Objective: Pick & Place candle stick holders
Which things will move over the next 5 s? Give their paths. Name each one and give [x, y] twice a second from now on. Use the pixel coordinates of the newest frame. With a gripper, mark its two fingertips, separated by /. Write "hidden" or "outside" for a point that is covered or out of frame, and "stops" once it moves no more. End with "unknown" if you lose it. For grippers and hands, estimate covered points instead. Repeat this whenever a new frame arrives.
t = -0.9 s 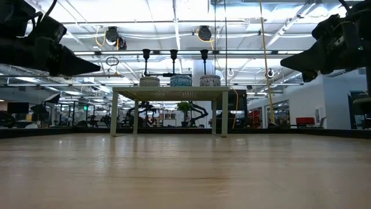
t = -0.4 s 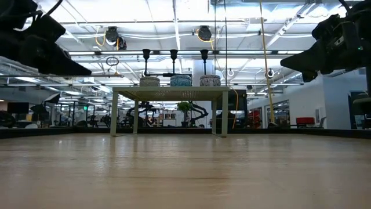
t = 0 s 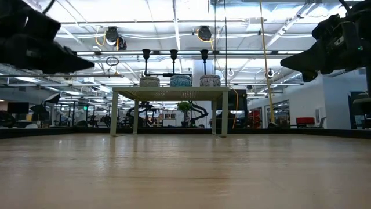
robot's left gripper: [93, 61]/[93, 61] [90, 71]/[89, 71] [90, 75]/[89, 75] [92, 70]/[90, 70] stops

